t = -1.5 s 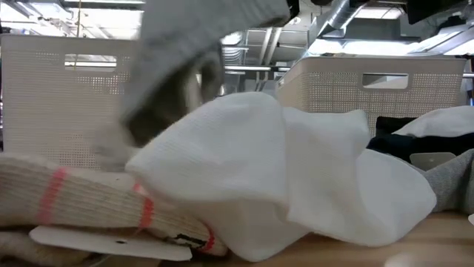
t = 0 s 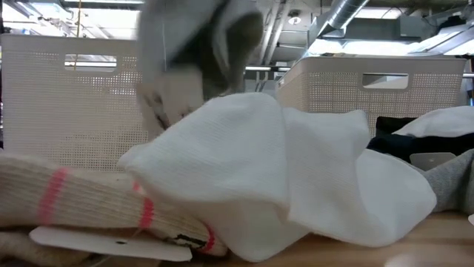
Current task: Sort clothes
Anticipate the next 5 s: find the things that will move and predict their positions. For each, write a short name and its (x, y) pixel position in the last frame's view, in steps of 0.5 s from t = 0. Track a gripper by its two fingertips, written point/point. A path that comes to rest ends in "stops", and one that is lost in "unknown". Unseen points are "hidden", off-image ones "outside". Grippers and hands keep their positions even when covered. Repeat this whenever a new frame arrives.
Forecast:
gray garment: (199, 56) (237, 20) hidden (314, 16) (334, 36) hidden hidden hidden hidden hidden hidden
robot's right gripper: outside outside outside outside outside (329, 55)/(329, 55) (330, 86)/(331, 86) (338, 107)/(338, 107) (332, 91)/(337, 95) (327, 40)/(331, 51) outside/(332, 15)

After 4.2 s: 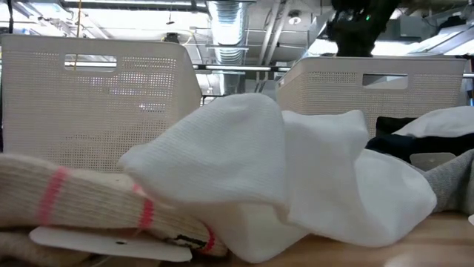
maroon underwear: hidden hidden hidden hidden hidden hidden (11, 125) (50, 120) (63, 108) (68, 96) (69, 76)
robot's left gripper: outside outside outside outside outside outside outside (81, 79)/(81, 79) (122, 26)/(122, 26) (129, 9)/(129, 9) outside
robot's right gripper: (329, 74)/(336, 80) (329, 16)/(330, 32) outside/(334, 5) outside outside outside outside/(183, 49) (79, 43)/(101, 81) (65, 82)/(91, 107) (86, 97)/(88, 97) (96, 50)/(97, 51)

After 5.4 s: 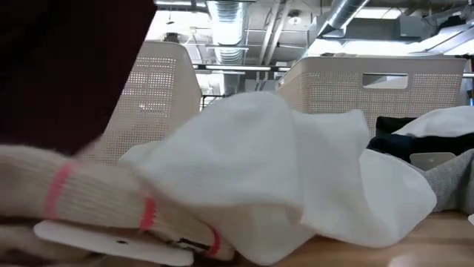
maroon underwear: (63, 67) (178, 37) (177, 21) (177, 14) (161, 17) (153, 32) (148, 41) hidden hidden hidden hidden
robot's left gripper: outside (14, 28)/outside (40, 62)/outside (56, 63)/(10, 52) (55, 64)/(10, 53) (55, 65)/(9, 53) (65, 67)/(25, 58) (84, 72)/(53, 65) (82, 74)/(50, 65) (80, 76)/(48, 66) outside
robot's right gripper: outside outside outside outside outside (149, 15)/(149, 16) (173, 19)/(173, 19) (178, 45)/(180, 49) (181, 63)/(189, 77) (185, 62)/(192, 76) outside/(184, 18)

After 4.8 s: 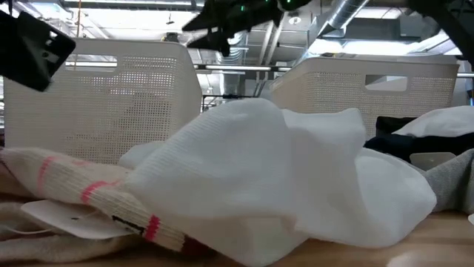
bright red garment: hidden hidden hidden hidden hidden hidden hidden hidden hidden (138, 21) (173, 13)
robot's left gripper: (40, 83)/outside outside outside outside outside outside outside outside outside outside outside
robot's right gripper: (181, 28)/(187, 45) outside outside outside outside outside outside outside outside outside (178, 3)/(195, 17)

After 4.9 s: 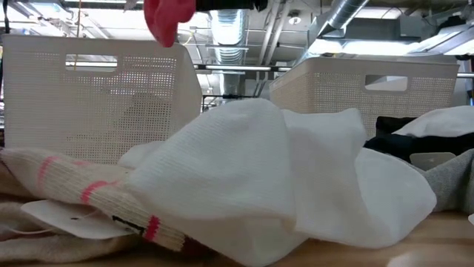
bright red garment: (168, 12) (183, 14) (187, 15) (192, 16) (202, 3) hidden hidden (153, 23) hidden hidden hidden
robot's left gripper: outside outside outside outside (65, 25)/(42, 21) (49, 92)/(29, 97) (65, 84)/(50, 89) (70, 78)/(56, 81) (70, 77)/(57, 77) (69, 76)/(56, 76) (68, 74)/(55, 71)
robot's right gripper: outside/(190, 8) outside/(191, 8) (183, 4)/(184, 5) (186, 8)/(186, 8) outside outside outside (150, 12)/(150, 12) (136, 37)/(137, 38) (155, 53)/(158, 56) (156, 67)/(165, 77)

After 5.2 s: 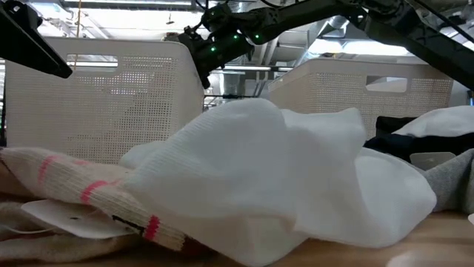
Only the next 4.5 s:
white perforated basket: (103, 108) (117, 104) (120, 104) stops
robot's left gripper: (68, 72)/(54, 69) (68, 72)/(53, 69) (63, 87)/(46, 89) (8, 75)/outside outside outside outside outside outside outside
robot's right gripper: (160, 76)/(169, 85) (177, 90)/(185, 95) (178, 76)/(185, 81) (180, 42)/(186, 50) (190, 9)/(192, 22) (204, 8)/(200, 22) (207, 4)/(202, 19) outside/(199, 10) outside outside

